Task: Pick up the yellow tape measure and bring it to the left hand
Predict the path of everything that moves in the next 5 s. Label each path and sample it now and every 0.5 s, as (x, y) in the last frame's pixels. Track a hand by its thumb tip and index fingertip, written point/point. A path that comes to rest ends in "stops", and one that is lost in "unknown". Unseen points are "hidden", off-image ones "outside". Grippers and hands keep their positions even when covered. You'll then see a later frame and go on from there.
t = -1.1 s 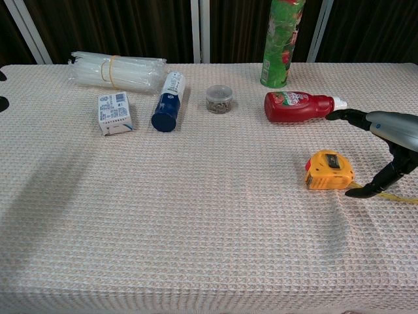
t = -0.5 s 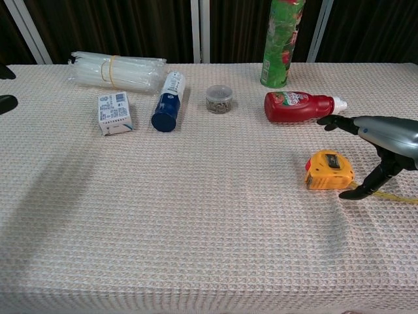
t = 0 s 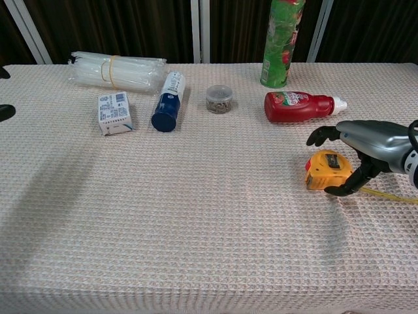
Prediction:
yellow tape measure: (329, 171) (329, 171) (325, 162) (269, 104) (191, 67) (168, 46) (164, 49) (161, 50) (158, 49) (152, 49) (153, 51)
left robot hand: (14, 110)/(9, 77) (14, 111)/(10, 78) (15, 113)/(10, 79) (29, 86)/(14, 34) (71, 12)/(61, 0) (127, 28)/(121, 3) (152, 26)/(145, 0) (154, 28)/(150, 1) (145, 17)/(144, 0) (133, 0)/(135, 0) (125, 0)/(129, 0)
right robot hand: (326, 190)/(308, 143) (328, 188)/(313, 151) (323, 179)/(311, 144) (265, 115)/(266, 80) (183, 74)/(200, 46) (158, 49)/(179, 27) (153, 52)/(174, 31) (151, 54)/(172, 32) (150, 55)/(171, 34) (146, 58)/(167, 35) (147, 61)/(168, 37)

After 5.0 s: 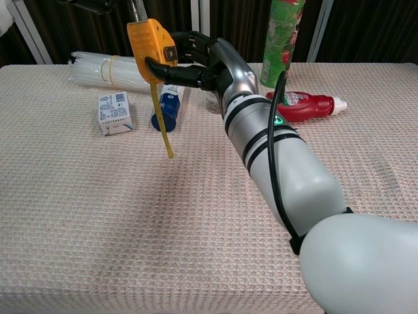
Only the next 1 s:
yellow tape measure: (153, 50) (161, 56) (202, 88)
right robot hand: (146, 60)/(167, 37) (156, 67)/(173, 42) (200, 98)/(212, 71)

